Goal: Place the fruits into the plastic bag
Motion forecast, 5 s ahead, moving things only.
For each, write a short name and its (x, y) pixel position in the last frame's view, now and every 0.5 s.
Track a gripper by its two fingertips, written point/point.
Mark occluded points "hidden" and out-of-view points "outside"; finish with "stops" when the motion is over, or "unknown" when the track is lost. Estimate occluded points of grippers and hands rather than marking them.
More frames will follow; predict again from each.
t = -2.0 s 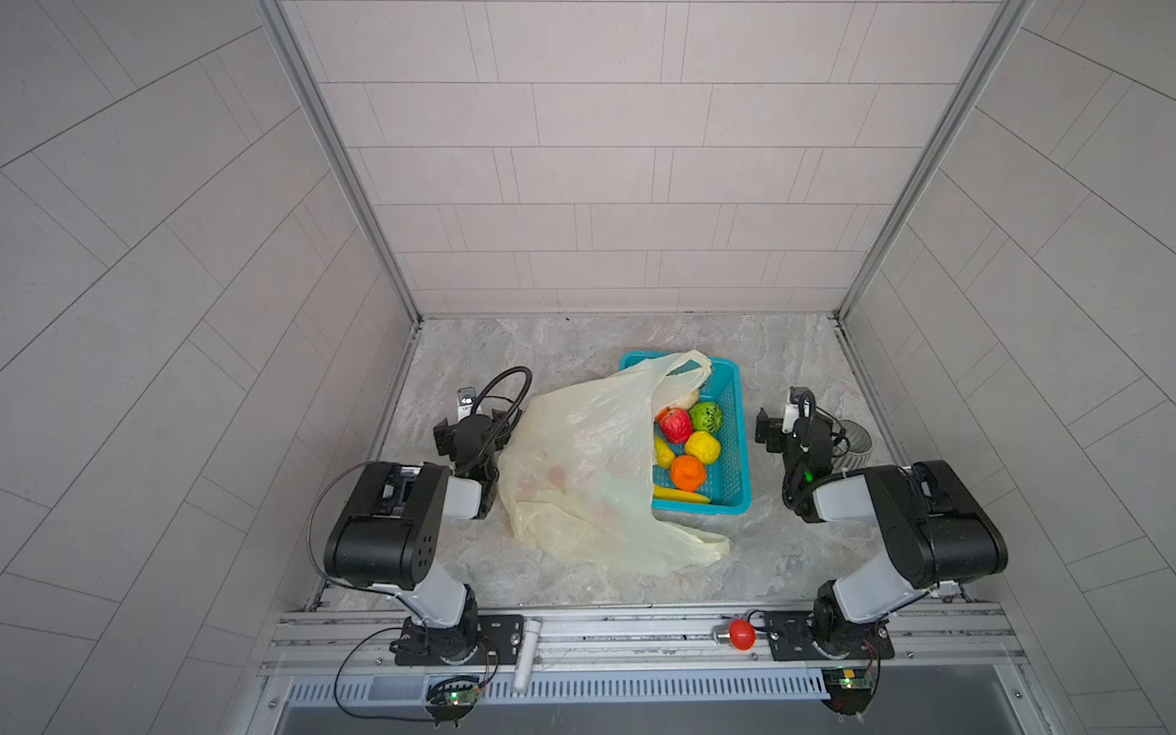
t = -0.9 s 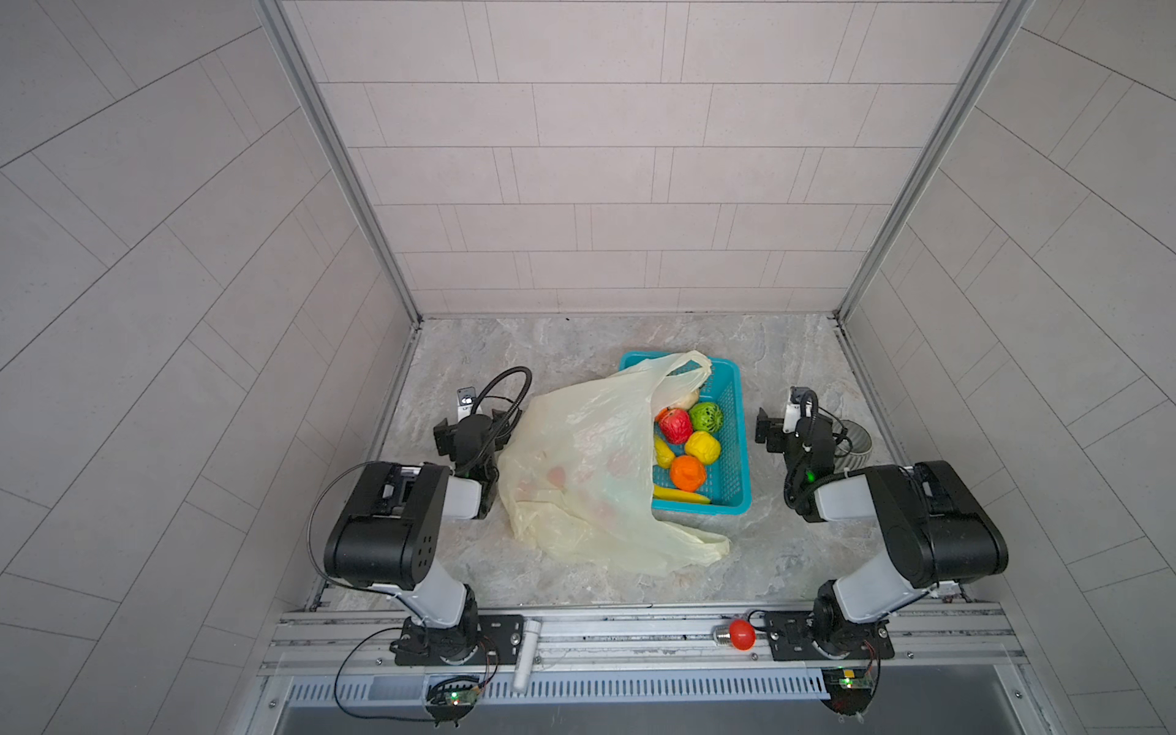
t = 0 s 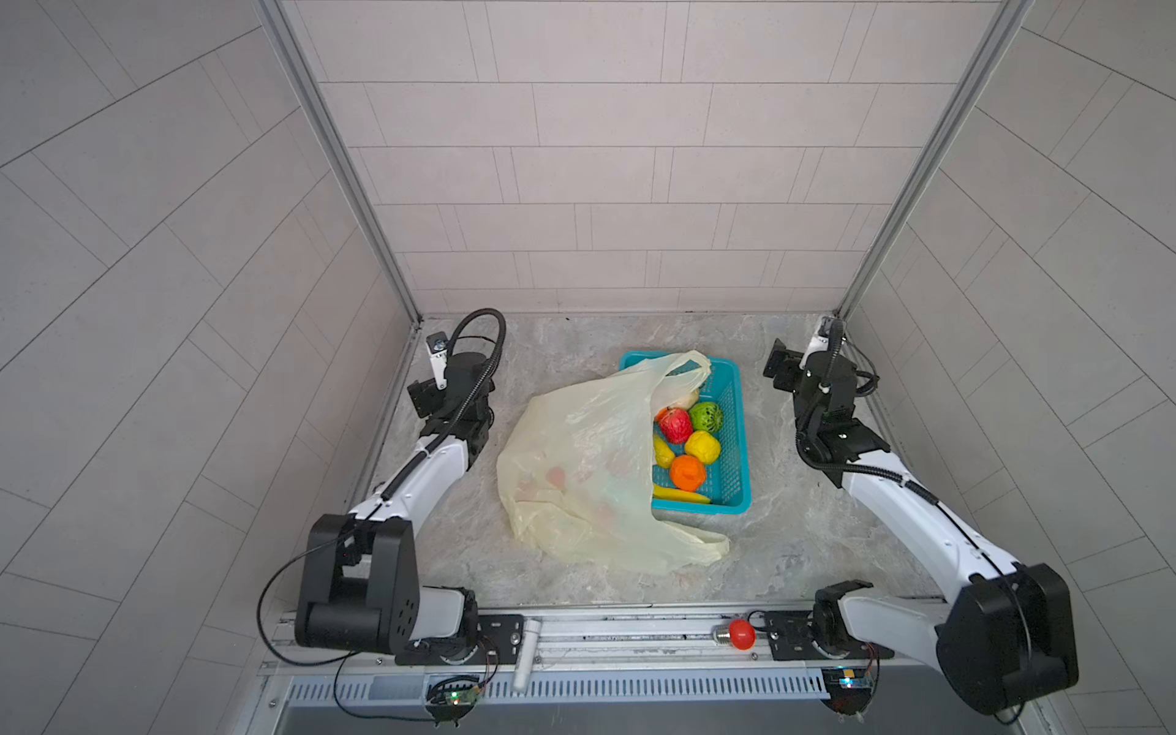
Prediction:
cream plastic bag: (592, 467) (592, 467) (592, 467) (591, 467) (586, 468) (590, 460) (589, 460) (586, 456) (588, 448) stops
left gripper: (412, 390)/(423, 397) (631, 398)/(623, 414) (682, 417)/(671, 431) (687, 423)/(677, 433) (658, 423)/(655, 429) (612, 404)/(612, 409) (616, 400)/(616, 406) (611, 397)/(611, 403) (605, 394)/(605, 403) (615, 422)/(612, 441) (628, 430)/(623, 450)
right gripper: (766, 371)/(775, 345) (741, 417)/(742, 393) (736, 442)/(736, 418) (735, 445)/(733, 421) (733, 446)/(730, 422) (697, 460)/(687, 437) (630, 465)/(617, 449) (605, 438)/(595, 428) (605, 415)/(601, 408) (608, 398)/(606, 393) (608, 393)/(606, 387)

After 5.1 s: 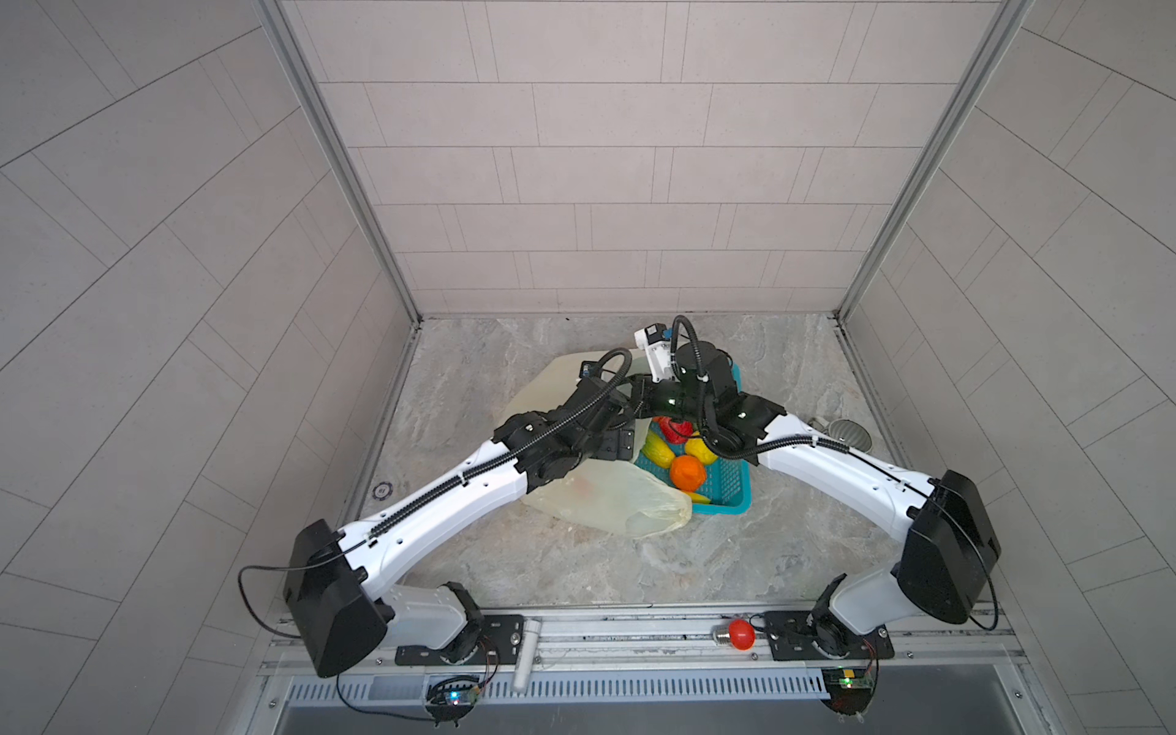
cream plastic bag: (584, 443) (582, 435) (590, 425) (597, 406) (604, 403) (603, 409) (602, 410) (600, 411) (599, 414) stops
orange: (687, 472) (687, 472) (687, 472) (687, 472) (687, 472) (687, 472) hidden hidden (667, 417) (625, 412) hidden
left gripper: (632, 432)/(627, 452) (614, 437)/(610, 448) (596, 423)/(594, 429) (581, 395)/(579, 401) (588, 393)/(586, 398) (587, 395)/(586, 401) (585, 396)/(584, 401) (584, 398)/(582, 403) (585, 400)/(584, 405) (590, 403)/(588, 409) (593, 407)/(591, 412)
right gripper: (608, 391)/(606, 386) (608, 391)/(606, 386) (630, 405)/(624, 394) (671, 430)/(658, 410) (694, 467)/(682, 448) (682, 484)/(676, 462) (675, 485)/(673, 463) (678, 481)/(674, 458) (668, 451)/(662, 432) (619, 428)/(613, 413) (595, 433)/(589, 415)

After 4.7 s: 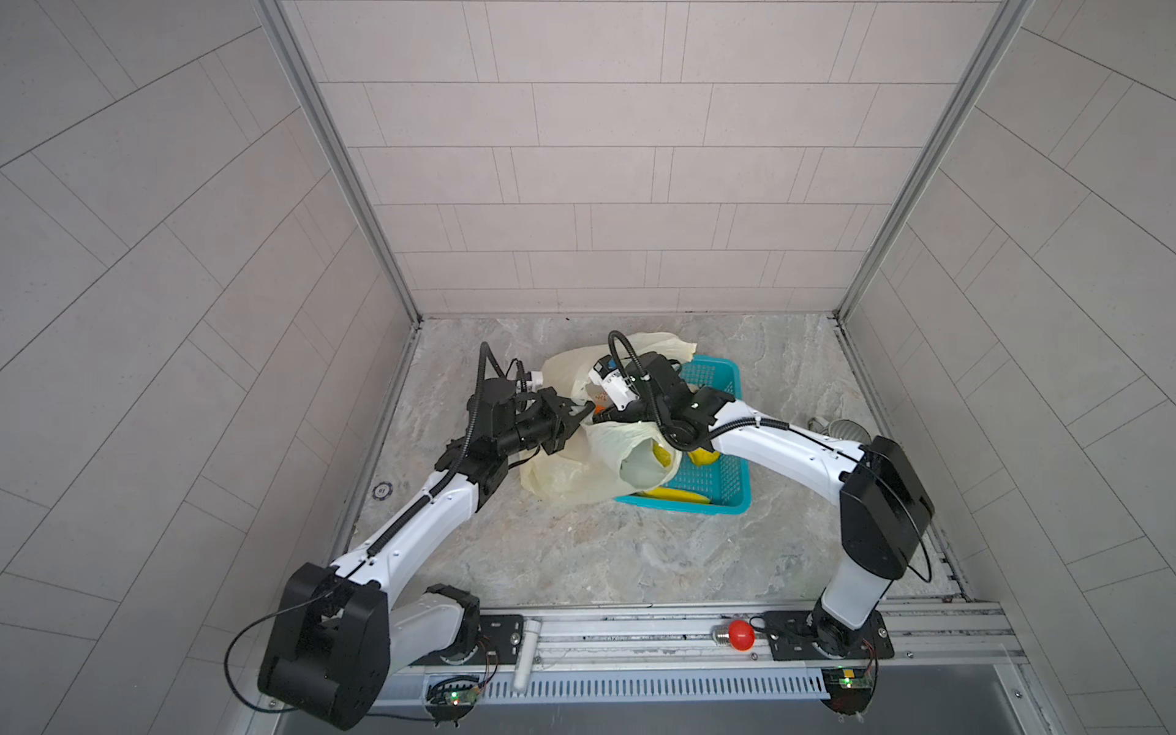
cream plastic bag: (599, 417) (595, 424) (592, 427) (589, 427) (588, 426) (586, 428) (586, 428) (586, 428) (586, 429) (579, 434) (576, 434)
yellow banana: (671, 492) (671, 492) (671, 492) (671, 492) (671, 492) (671, 492) (666, 486) (657, 463) (644, 439) (598, 432) (584, 437)
left gripper: (592, 404)/(590, 410) (594, 408)/(592, 413) (586, 413)/(585, 418) (581, 414)/(579, 419) (579, 412)/(577, 417) (577, 415)/(575, 420) stops
right gripper: (599, 424)/(594, 410) (594, 437)/(586, 417) (628, 439)/(617, 420) (653, 459)/(641, 439) (663, 494)/(652, 471) (657, 494)/(647, 479) (656, 491)/(648, 478) (658, 470)/(647, 454) (628, 431)/(616, 417) (578, 421)/(562, 408) (587, 425)/(566, 408)

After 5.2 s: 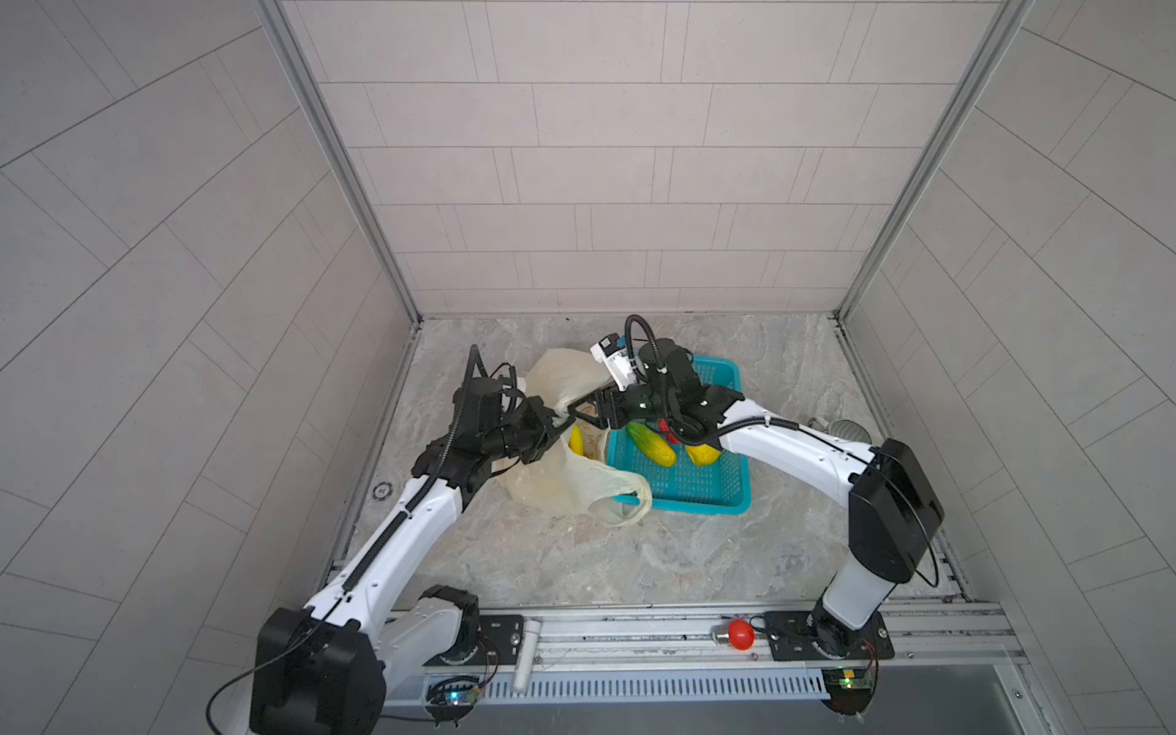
yellow-green mango: (652, 445) (652, 445) (652, 445) (651, 443) (649, 440) (656, 428) (634, 441) (590, 415) (584, 412) hidden (588, 404)
right gripper: (592, 426)/(568, 408) (649, 452)/(627, 432) (687, 481)/(669, 459) (669, 473)/(654, 454) (658, 467)/(647, 448) (665, 465)/(654, 452) (645, 474)/(630, 458) (590, 435)/(579, 423) (594, 433)/(577, 418) (623, 438)/(603, 422) (675, 445)/(658, 426)

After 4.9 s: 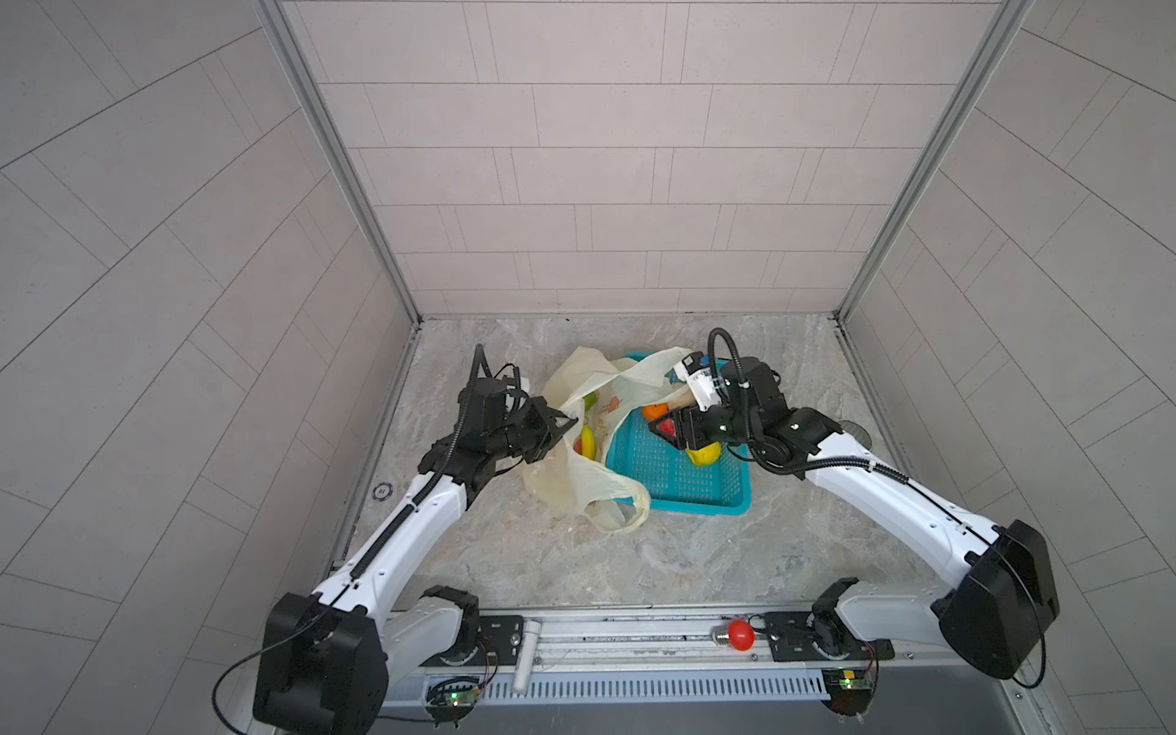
yellow lemon: (702, 448) (702, 448) (702, 448) (699, 454) (696, 459) (695, 459) (704, 432) (718, 349) (627, 406) (596, 417) (584, 423)
right gripper: (667, 445)/(649, 426) (706, 448)/(695, 426) (702, 452)/(687, 434) (696, 461)/(682, 444) (693, 467)/(678, 452) (693, 467)/(678, 452) (707, 441)/(696, 425) (718, 371)/(704, 346) (630, 423)/(615, 405) (598, 432)/(583, 415) (598, 428)/(577, 405)

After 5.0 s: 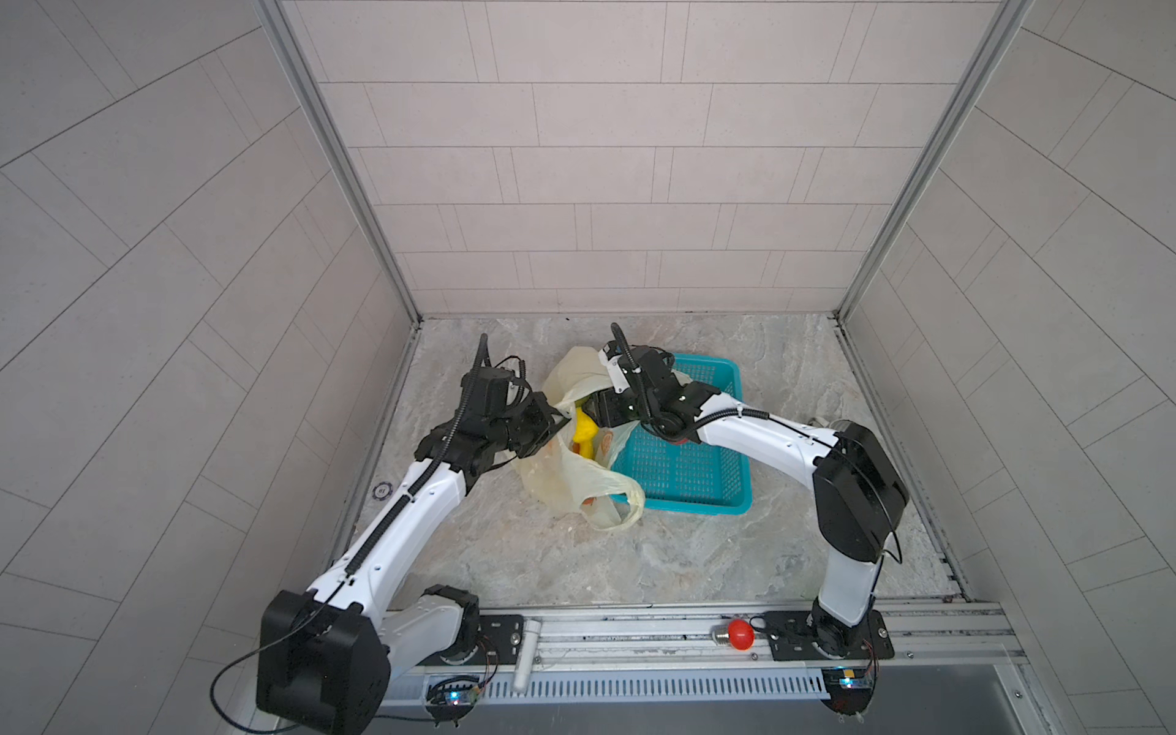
red apple: (674, 426) (674, 426) (674, 426) (674, 426) (674, 426) (674, 426) (676, 425) (668, 411) (644, 381) (608, 415) (599, 412)
right gripper: (599, 428)/(577, 404) (603, 432)/(581, 413) (680, 404)/(656, 382) (727, 412)/(714, 394) (706, 421)/(690, 405) (682, 433)/(661, 417) (679, 440)/(663, 426) (671, 430)/(656, 415) (648, 405)/(630, 391) (612, 439)/(595, 428) (603, 430)/(588, 417)

